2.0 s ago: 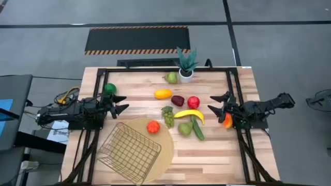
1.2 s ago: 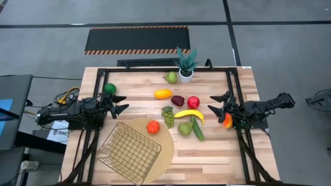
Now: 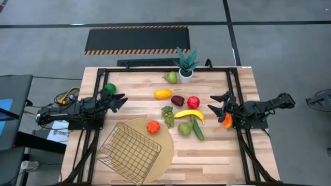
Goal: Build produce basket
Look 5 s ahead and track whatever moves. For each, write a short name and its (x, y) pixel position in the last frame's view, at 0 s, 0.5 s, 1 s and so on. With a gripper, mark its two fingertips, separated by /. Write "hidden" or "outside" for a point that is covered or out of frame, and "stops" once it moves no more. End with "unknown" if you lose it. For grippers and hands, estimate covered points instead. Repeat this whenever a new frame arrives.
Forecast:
dark green avocado: (110, 89) (110, 89) (110, 89) (110, 89) (110, 89) (110, 89) (110, 88) (111, 87) (120, 96) (134, 112) (134, 133)
robot's left gripper: (125, 95)/(128, 99) (122, 91)/(126, 93) (126, 82)/(126, 83) (109, 79)/(121, 78) (105, 84)/(116, 84) (104, 89)/(114, 85) (107, 92)/(117, 87) (108, 90)/(115, 86) (121, 81)/(129, 79) (147, 91)/(152, 95) (128, 132)/(130, 143)

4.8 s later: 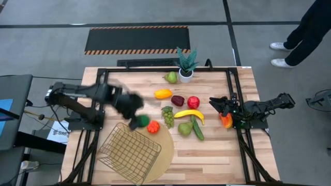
dark green avocado: (142, 121) (125, 147) (125, 148) (125, 144) (124, 142) stops
robot's left gripper: (136, 122)/(139, 130) (121, 142)/(121, 153) (120, 141)/(120, 154) (128, 139)/(129, 154) (156, 104)/(161, 118) (181, 107)/(189, 119) (180, 116)/(189, 126) (182, 120)/(190, 129) (180, 123)/(188, 132) (182, 124)/(189, 132) (185, 127)/(185, 139)

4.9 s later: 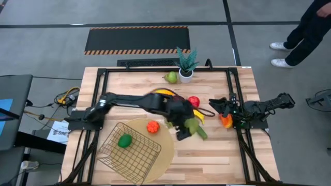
light green pear: (191, 126) (170, 132) (148, 138) (127, 144) hidden hidden (121, 154) stops
robot's left gripper: (187, 124)/(189, 135) (179, 130)/(170, 141) (134, 138)/(136, 153) (116, 147)/(128, 155) (119, 155)/(132, 155) (114, 156)/(127, 157) (113, 155)/(126, 157) (115, 152)/(129, 156) (131, 139)/(144, 146) (145, 116)/(157, 123) (150, 121)/(161, 129)

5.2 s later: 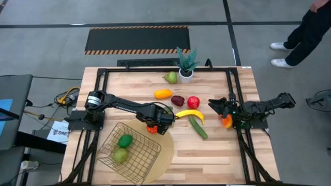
small orange pumpkin: (153, 127) (153, 128) (151, 134) (150, 141) (149, 145) hidden hidden hidden (139, 148) (138, 146) (138, 145)
robot's left gripper: (147, 122)/(158, 129) (148, 126)/(158, 133) (149, 127)/(158, 133) (153, 124)/(161, 133) (136, 148)/(145, 157) (134, 149)/(144, 158) (130, 145)/(139, 153) (131, 142)/(141, 150) (133, 142)/(144, 151) (141, 126)/(153, 136) (171, 93)/(179, 104)
robot's right gripper: (208, 104)/(209, 100) (208, 104)/(209, 100) (208, 104)/(209, 100) (208, 104)/(209, 100) (208, 104)/(209, 100) (208, 104)/(209, 100) (208, 104)/(209, 100) (208, 103)/(209, 100) (208, 103)/(209, 100) (212, 100)/(212, 95) (215, 96)/(219, 89)

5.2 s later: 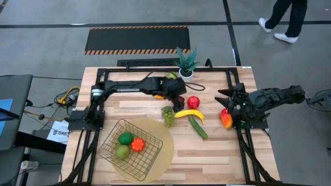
dark purple pepper: (178, 101) (178, 101) (178, 101) (177, 102) (171, 107) (164, 116) (152, 141) (148, 148) (148, 150) (150, 152) (150, 153)
robot's left gripper: (179, 91)/(183, 104) (178, 94)/(178, 106) (178, 96)/(177, 107) (178, 97)/(177, 105) (180, 93)/(181, 102) (162, 109)/(164, 119) (149, 138)/(156, 148) (137, 148)/(147, 154) (141, 148)/(150, 154) (145, 146)/(154, 151) (145, 143)/(157, 150)

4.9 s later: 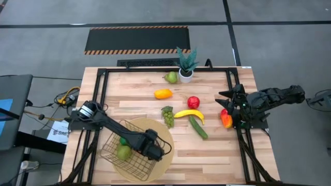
red pomegranate: (193, 102) (193, 102) (193, 102) (193, 102) (193, 102) (192, 102) (187, 103) (187, 103) (178, 104) (181, 105) (182, 107)
robot's left gripper: (145, 143)/(156, 150) (146, 138)/(158, 145) (169, 98)/(181, 102) (179, 92)/(190, 94) (179, 94)/(190, 97) (176, 96)/(187, 99) (175, 97)/(186, 101) (174, 98)/(185, 102) (172, 100)/(183, 106) (174, 98)/(186, 102) (178, 101)/(188, 107)
robot's right gripper: (215, 100)/(219, 93) (215, 100)/(219, 93) (215, 100)/(219, 93) (215, 100)/(220, 93) (211, 99)/(219, 94) (199, 100)/(205, 94) (191, 95)/(196, 89) (198, 100)/(204, 95) (185, 98)/(190, 93) (196, 89)/(201, 84) (201, 90)/(206, 85)

